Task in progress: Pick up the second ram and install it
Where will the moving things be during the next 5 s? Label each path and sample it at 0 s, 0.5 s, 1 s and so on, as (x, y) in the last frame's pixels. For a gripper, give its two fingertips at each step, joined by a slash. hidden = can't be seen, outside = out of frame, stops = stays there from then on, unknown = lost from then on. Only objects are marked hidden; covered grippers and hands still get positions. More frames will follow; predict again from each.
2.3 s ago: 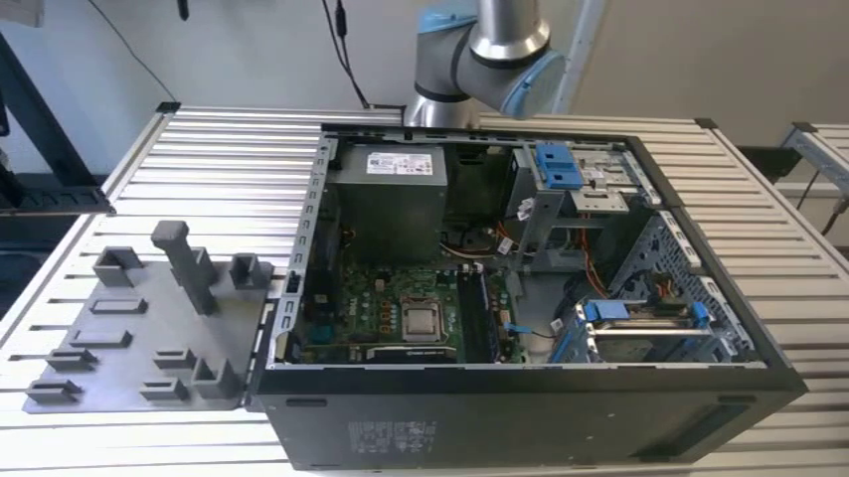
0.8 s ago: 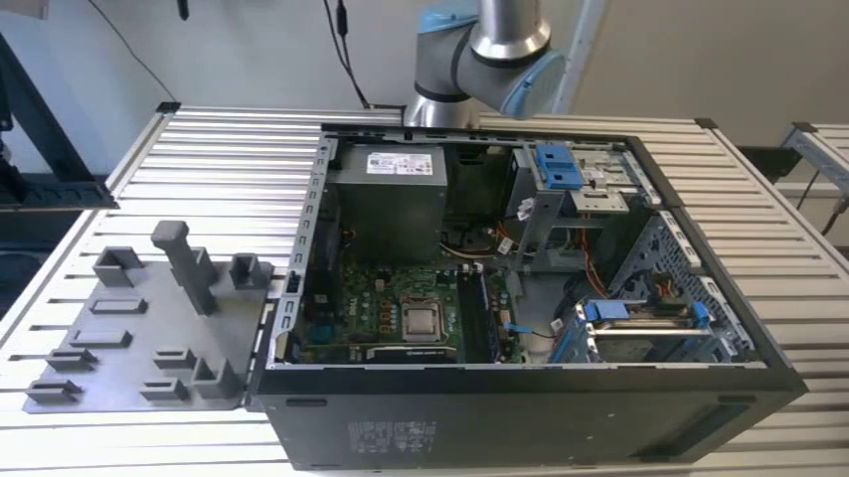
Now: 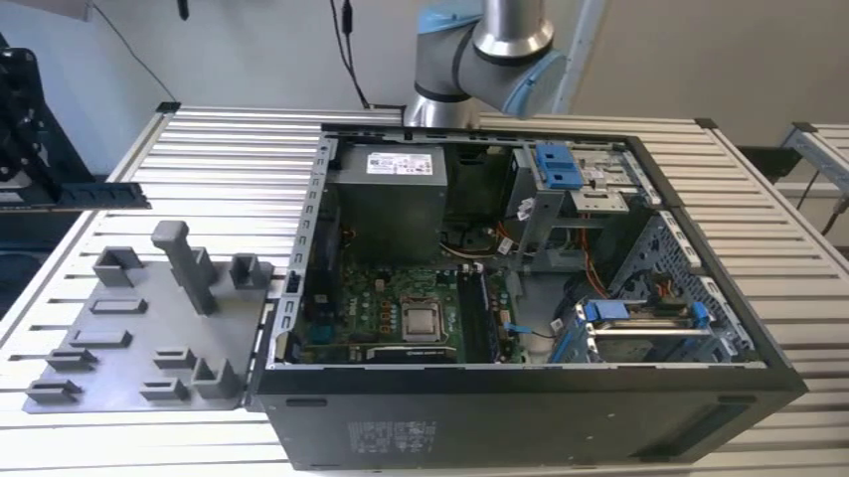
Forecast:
RAM stick: (54, 197) (88, 197) (118, 197) (142, 197) (169, 197) (196, 197) (222, 197) (247, 197) (272, 197) (296, 197) (315, 197)
gripper: (49, 202)/(46, 206) (76, 202)/(74, 206) (106, 201)/(104, 205) (134, 201)/(133, 205) (160, 201)/(158, 205) (186, 200)/(184, 204) (212, 200)/(211, 204) (238, 200)/(238, 203) (264, 200)/(263, 203) (288, 199)/(288, 203) (307, 199)/(307, 202)

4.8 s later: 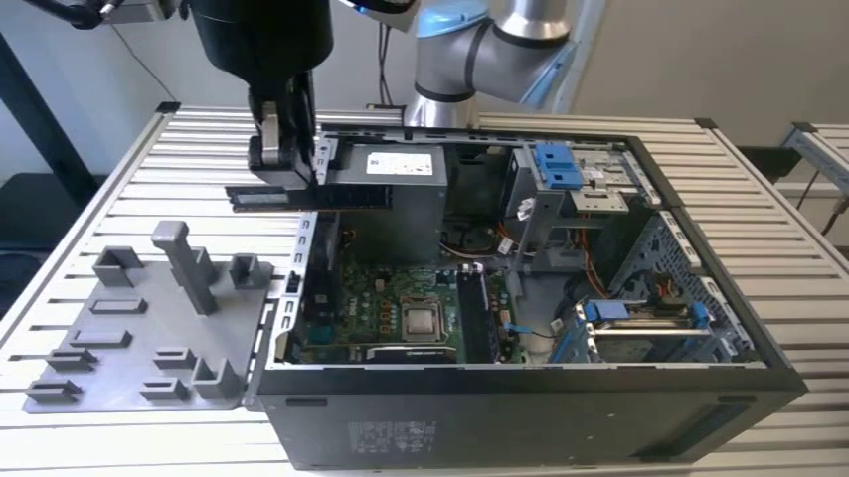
RAM stick: (310, 197) (321, 197) (332, 197) (349, 197) (367, 196) (386, 196) (407, 196) (427, 195) (447, 195) (466, 195) (486, 195)
gripper: (301, 199)/(300, 203) (313, 199)/(312, 202) (323, 198)/(322, 202) (339, 197)/(339, 201) (358, 196)/(358, 200) (378, 196)/(378, 199) (397, 195)/(397, 199) (417, 195)/(417, 198) (436, 194)/(436, 198) (456, 194)/(456, 197) (475, 193)/(475, 197)

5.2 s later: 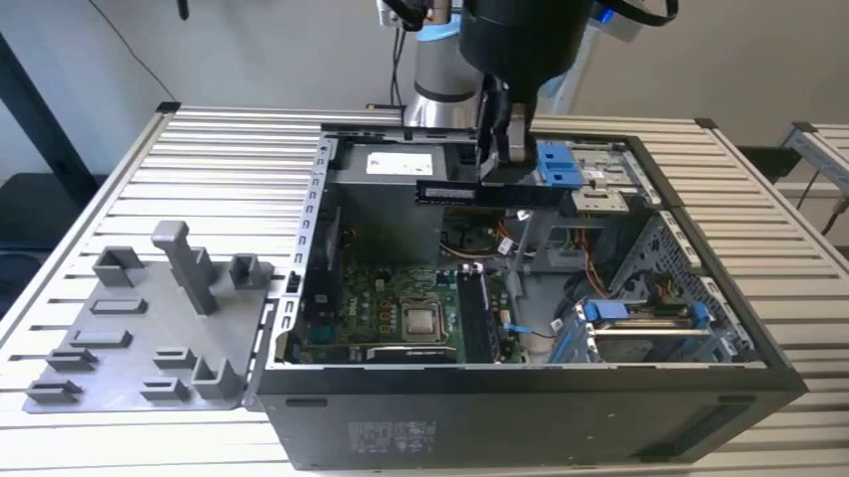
RAM stick: (494, 195) (509, 195) (519, 193) (520, 189) (521, 185) (520, 180) (517, 174) (514, 168) (511, 161) stops
gripper: (483, 193)/(483, 197) (501, 193)/(502, 196) (517, 192)/(518, 196) (518, 192)/(519, 196) (517, 190)/(518, 193) (510, 178)/(511, 181) (505, 164)/(505, 167) (501, 153)/(501, 156) stops

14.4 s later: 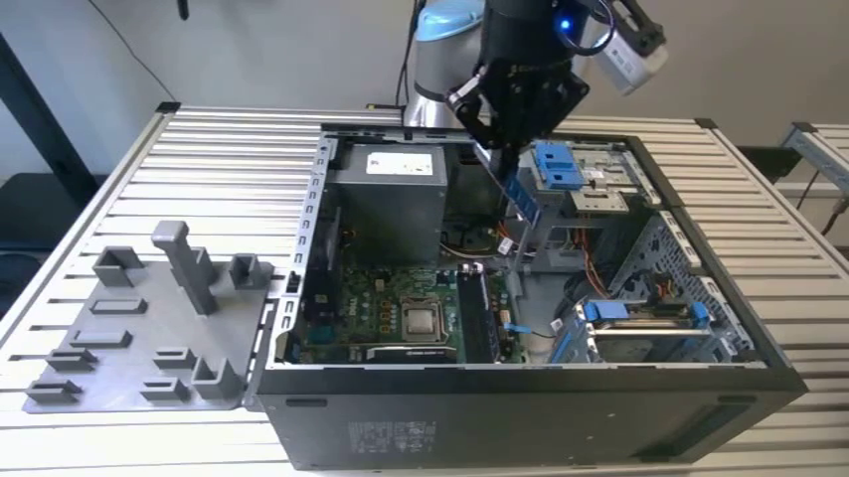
RAM stick: (505, 178) (505, 178) (505, 179) (505, 180) (504, 181) (504, 183) (505, 186) (505, 188) (505, 191) (505, 194) (504, 198)
gripper: (504, 171)/(500, 172) (504, 173)/(500, 173) (504, 175)/(500, 175) (504, 176)/(500, 177) (504, 178)/(500, 178) (505, 178)/(500, 178) (505, 178)/(500, 178) (505, 180)/(500, 180) (505, 184)/(501, 184) (505, 189)/(501, 189) (504, 193)/(500, 192)

